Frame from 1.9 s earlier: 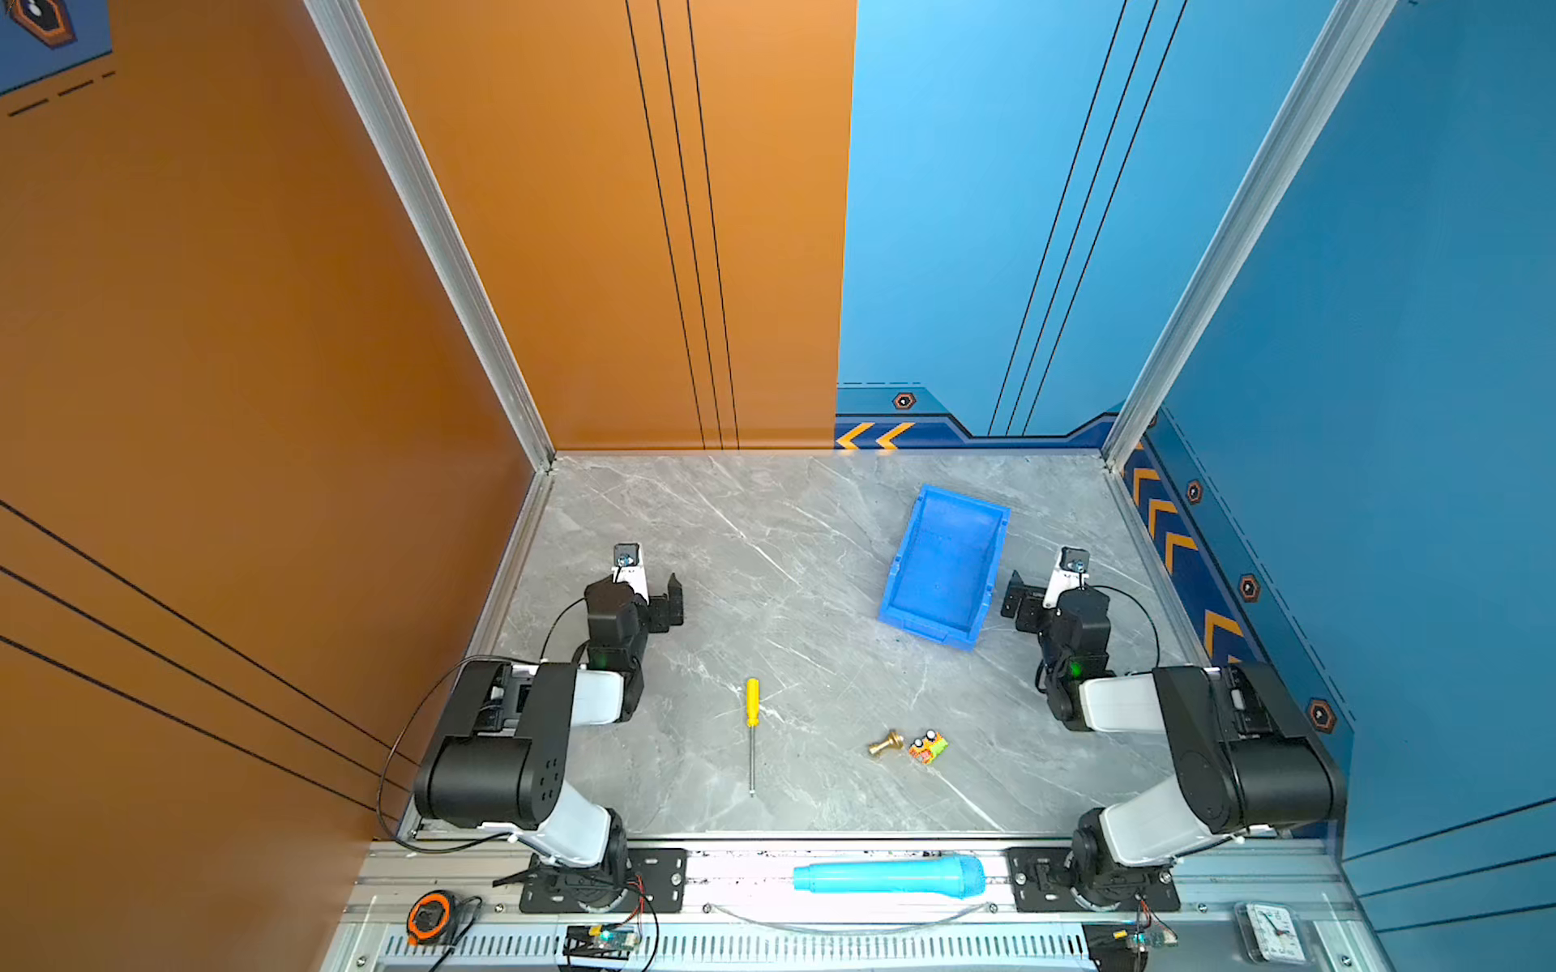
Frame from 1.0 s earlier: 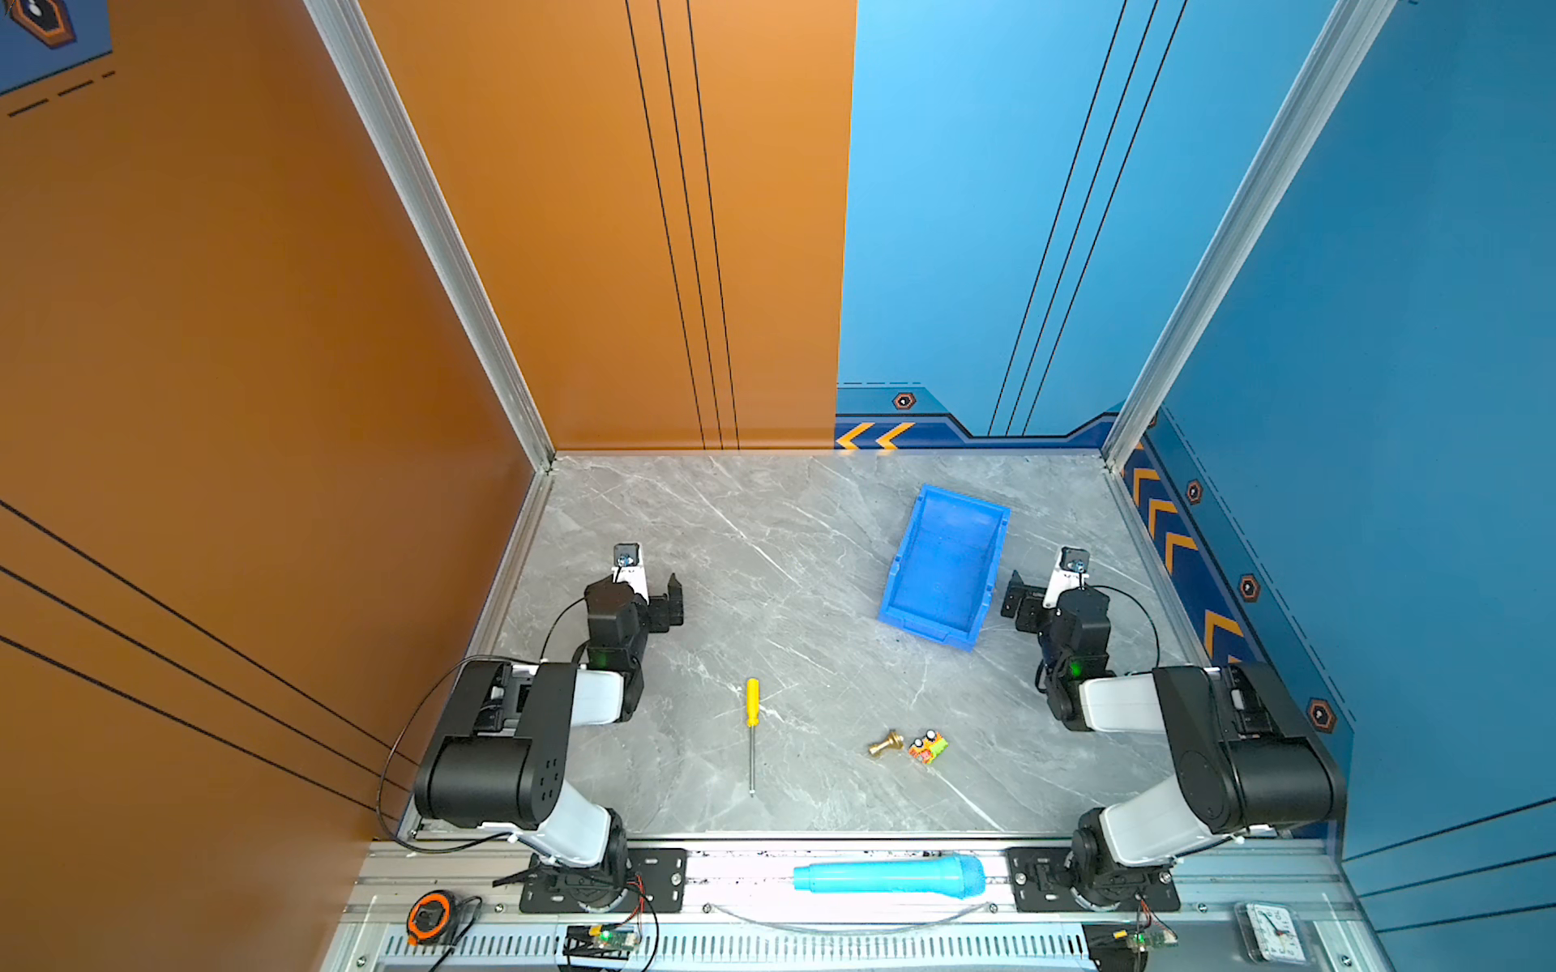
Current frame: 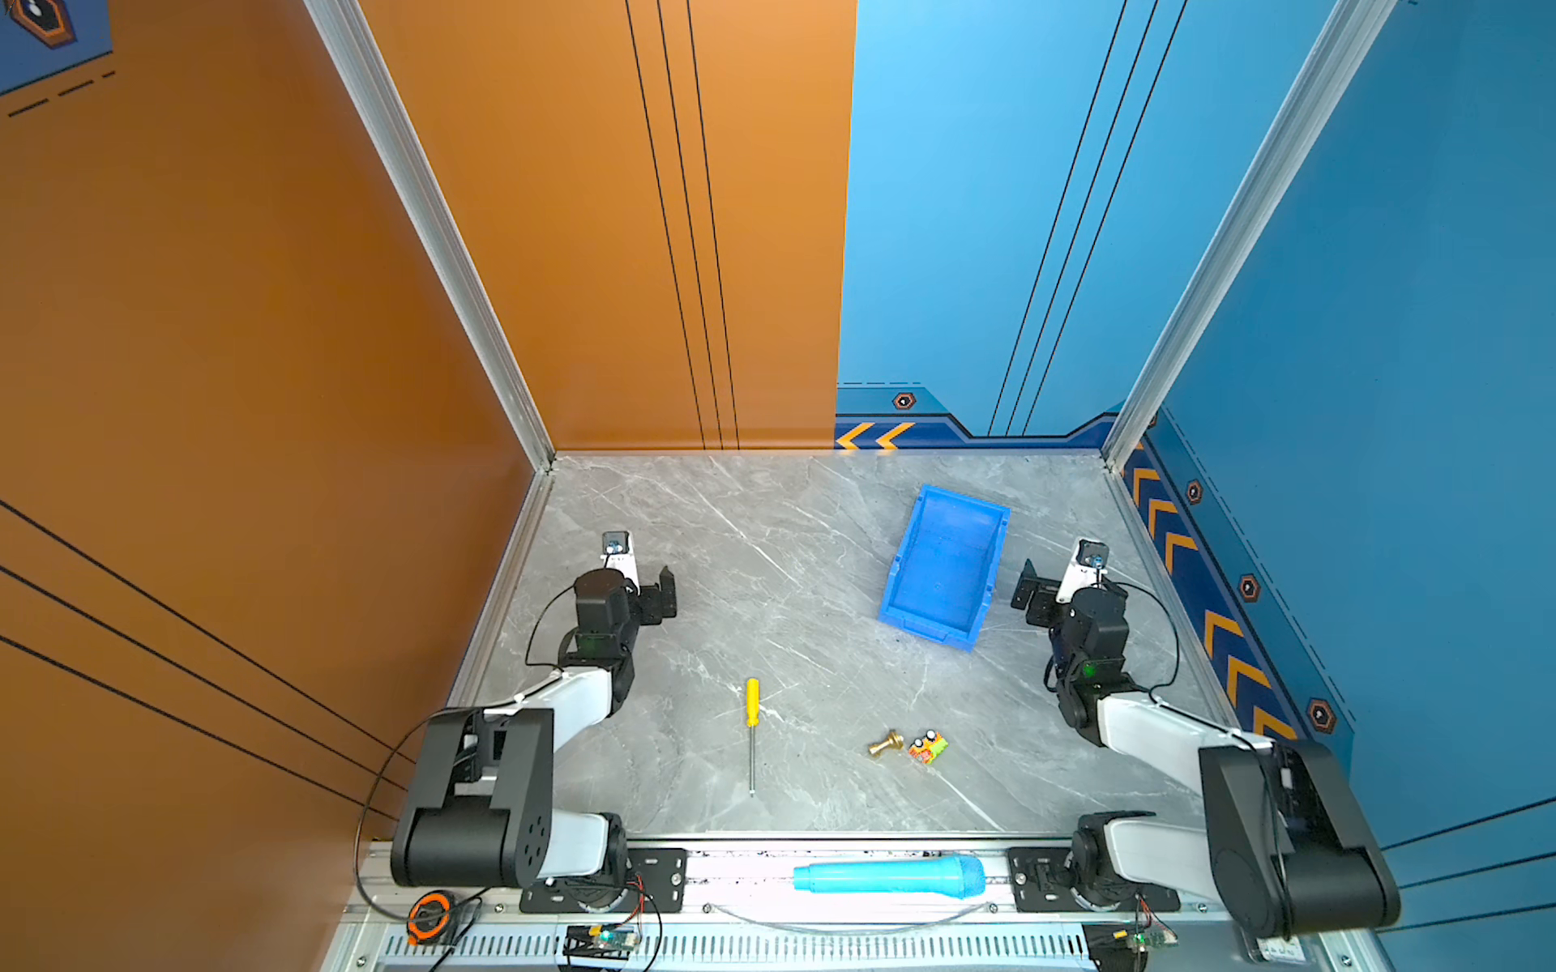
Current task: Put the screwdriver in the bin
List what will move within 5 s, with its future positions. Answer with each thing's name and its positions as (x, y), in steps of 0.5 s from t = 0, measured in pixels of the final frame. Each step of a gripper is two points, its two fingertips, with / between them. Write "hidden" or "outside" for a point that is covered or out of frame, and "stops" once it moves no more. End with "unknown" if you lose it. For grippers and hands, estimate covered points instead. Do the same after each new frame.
yellow-handled screwdriver: (751, 729) (751, 729) (751, 729) (751, 729) (751, 729) (751, 729) (758, 717) (828, 628) (905, 564) (949, 565) (948, 566)
robot's left gripper: (607, 573)/(666, 571) (631, 569)/(689, 561) (685, 633)/(744, 626) (713, 680)/(771, 676) (728, 700)/(767, 700) (739, 700)/(763, 701) (749, 695)/(760, 695) (825, 576)/(836, 578) (927, 519)/(937, 522) (960, 532)/(969, 535) (959, 533)/(969, 535)
robot's right gripper: (1029, 563)/(1093, 575) (1036, 560)/(1108, 579) (993, 587)/(1065, 599) (918, 630)/(986, 620) (909, 640)/(975, 623) (915, 637)/(980, 621) (927, 633)/(994, 620) (971, 605)/(1039, 607) (1007, 595)/(1076, 608) (1016, 602)/(1087, 615) (1016, 607)/(1088, 618)

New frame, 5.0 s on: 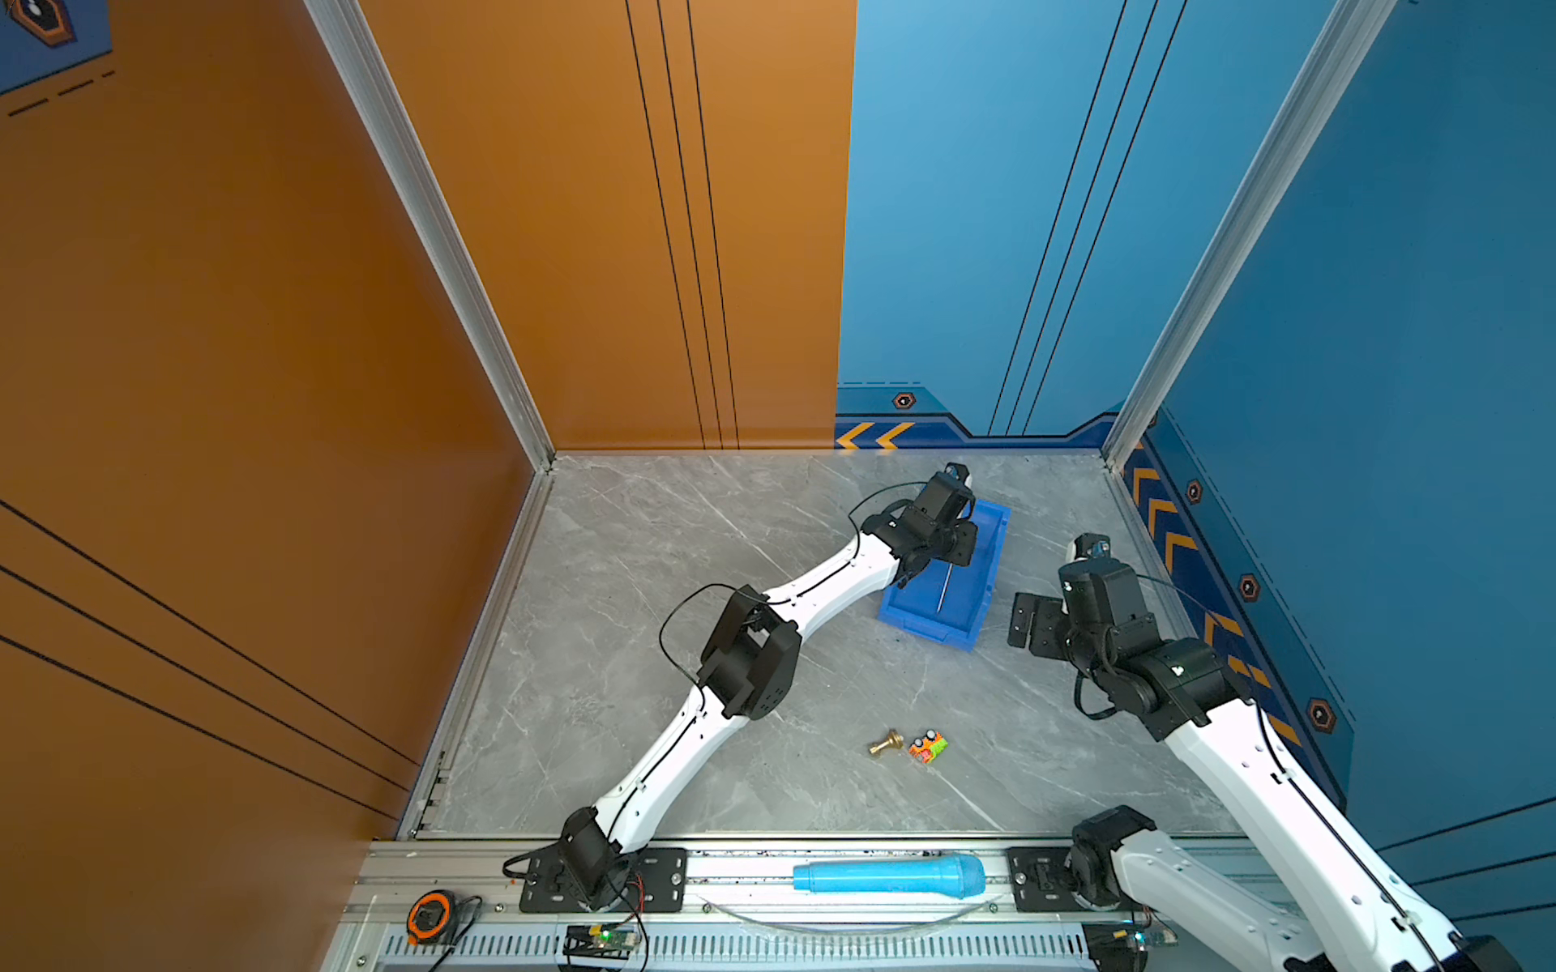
robot's left gripper: (959, 533)/(968, 536) (955, 536)/(973, 541) (949, 526)/(978, 534) (901, 522)/(955, 540) (765, 571)/(823, 584) (726, 585)/(783, 594) (652, 586)/(714, 588) (616, 608)/(678, 611) (599, 612)/(660, 610) (598, 593)/(657, 588) (606, 589)/(664, 586)
robot's right gripper: (1016, 607)/(1088, 618) (1025, 605)/(1099, 618) (1032, 606)/(1108, 619) (1037, 606)/(1110, 622) (1037, 605)/(1108, 625) (1048, 615)/(1120, 635) (1028, 612)/(1100, 618) (1022, 606)/(1091, 611) (1016, 615)/(1081, 619) (1004, 584)/(1066, 588) (1007, 580)/(1068, 586)

